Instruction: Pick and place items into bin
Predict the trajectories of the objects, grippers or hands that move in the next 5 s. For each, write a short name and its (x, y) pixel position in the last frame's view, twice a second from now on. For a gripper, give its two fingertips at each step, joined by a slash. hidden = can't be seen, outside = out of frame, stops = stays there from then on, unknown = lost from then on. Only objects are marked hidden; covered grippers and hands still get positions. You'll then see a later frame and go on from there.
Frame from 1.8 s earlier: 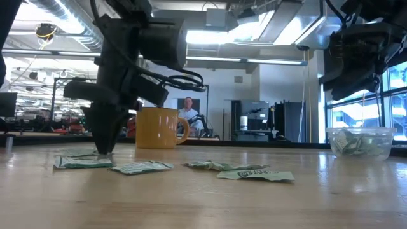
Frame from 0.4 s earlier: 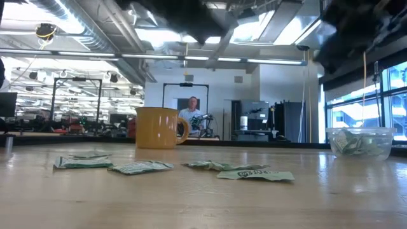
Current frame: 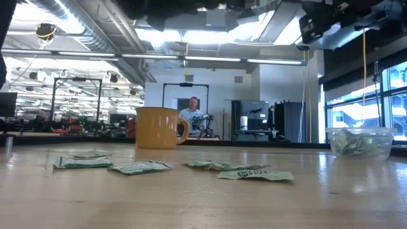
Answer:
green paper packet: hidden hidden hidden hidden hidden hidden hidden hidden (332, 87) (355, 117) (360, 131)
robot's left gripper: outside outside outside outside outside outside outside outside (248, 70)/(244, 67) (244, 75)/(240, 71) (221, 96)/(215, 93)
robot's right gripper: outside/(304, 4) outside/(276, 11) outside/(272, 2) outside outside outside outside outside (344, 90)/(344, 90) (371, 116)/(371, 116) (374, 127)/(374, 127)

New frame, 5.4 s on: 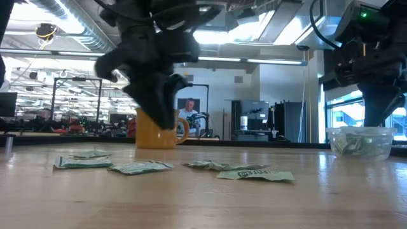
green paper packet: (90, 155) (90, 155) (89, 155) (89, 154) (144, 138) (202, 117) (219, 93) (236, 69) (244, 56) stops
robot's left gripper: (172, 129)/(166, 129) (119, 136)/(114, 137) (99, 155)/(94, 156) (95, 157)/(93, 158) (116, 148)/(116, 148) (221, 97)/(221, 97) (240, 58)/(240, 58) (238, 53)/(238, 53) stops
robot's right gripper: (368, 126)/(370, 129) (359, 125)/(362, 128) (358, 124)/(360, 127) (357, 123)/(359, 126) (331, 90)/(332, 96) (303, 43)/(299, 51) (274, 58)/(271, 60) (259, 64)/(259, 65) (256, 53)/(256, 56) (256, 58)/(257, 61) (254, 54)/(255, 57)

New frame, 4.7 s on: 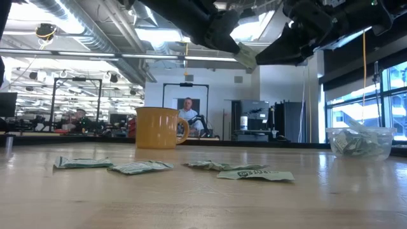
green paper packet: (357, 126) (357, 126) (357, 126) (357, 126) (357, 126) (357, 127) (359, 130) (360, 136) stops
green paper packet: (246, 56) (246, 56) (247, 55) (275, 68) (335, 92) (363, 106) (366, 123) (362, 132) stops
robot's left gripper: (237, 51)/(237, 51) (239, 51)/(239, 51) (239, 50)/(239, 50) (231, 53)/(236, 56) (223, 76)/(227, 77) (223, 77)/(226, 78) (222, 79)/(225, 80) (221, 79)/(225, 81) (219, 83)/(222, 85) (209, 98)/(210, 100) (155, 115)/(149, 112)
robot's right gripper: (256, 59)/(257, 62) (254, 54)/(255, 56) (255, 54)/(255, 55) (269, 57)/(269, 57) (357, 96)/(357, 96) (378, 97)/(378, 97) (374, 118)/(374, 118) (366, 129)/(366, 129) (366, 125)/(364, 122) (359, 93)/(357, 93) (337, 67)/(334, 70)

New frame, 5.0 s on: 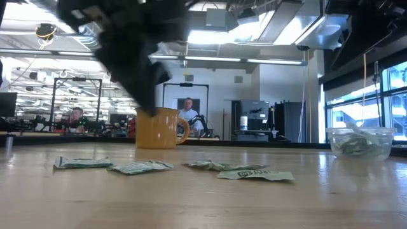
green paper packet: (83, 163) (83, 163) (124, 141) (164, 120) (205, 98) (249, 54) (251, 43) (251, 41) (252, 40) (264, 44) (321, 64)
robot's left gripper: (155, 115)/(149, 112) (107, 155)/(99, 155) (103, 163)/(98, 164) (115, 154)/(115, 154) (208, 93)/(208, 94) (253, 43)/(253, 43) (252, 38)/(252, 39) (254, 33)/(255, 33) (255, 32)/(256, 32) (250, 31)/(254, 34) (234, 67)/(236, 68)
robot's right gripper: (337, 67)/(334, 70) (332, 65)/(330, 68) (332, 65)/(330, 68) (331, 64)/(329, 67) (311, 40)/(306, 46) (273, 55)/(274, 56) (259, 43)/(260, 48) (253, 42)/(254, 47) (253, 44)/(254, 45) (259, 50)/(259, 51) (333, 69)/(333, 69)

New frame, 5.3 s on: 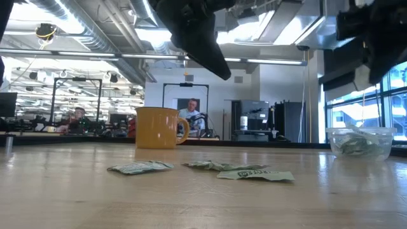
green paper packet: (362, 78) (354, 114) (356, 129) (356, 131) (357, 134) stops
robot's left gripper: (227, 78)/(227, 77) (227, 79)/(227, 77) (227, 79)/(227, 77) (227, 79)/(227, 77) (226, 80)/(226, 78) (226, 80)/(226, 78) (209, 90)/(206, 87) (213, 146)/(208, 146) (208, 154)/(203, 154) (206, 169)/(203, 170) (202, 172)/(201, 172)
robot's right gripper: (373, 82)/(373, 82) (363, 117)/(363, 118) (365, 136)/(365, 136) (355, 119)/(355, 121) (347, 121)/(349, 123) (355, 138)/(356, 140) (338, 103)/(339, 106) (334, 100)/(335, 103) stops

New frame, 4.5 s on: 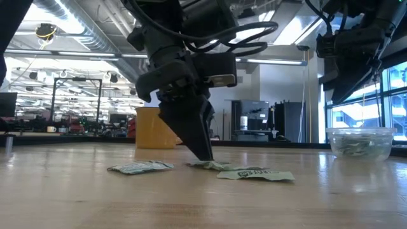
green paper packet: (206, 164) (209, 163) (212, 163) (215, 163) (217, 162) (218, 159) (229, 137) (257, 84) (265, 68) (269, 62) (273, 61)
robot's left gripper: (206, 169)/(203, 170) (202, 172)/(201, 172) (213, 159)/(211, 160) (216, 152)/(213, 152) (214, 170)/(211, 171) (213, 162)/(212, 163) (235, 137)/(235, 138) (258, 74)/(259, 75) (260, 66)/(261, 67) (269, 51)/(269, 52) (268, 51)/(269, 52)
robot's right gripper: (334, 100)/(335, 103) (334, 100)/(336, 103) (336, 101)/(337, 104) (336, 101)/(337, 104) (336, 101)/(337, 104) (335, 101)/(336, 103) (311, 75)/(309, 81) (300, 78)/(295, 86) (280, 53)/(274, 62) (274, 52)/(273, 63) (274, 57)/(274, 59)

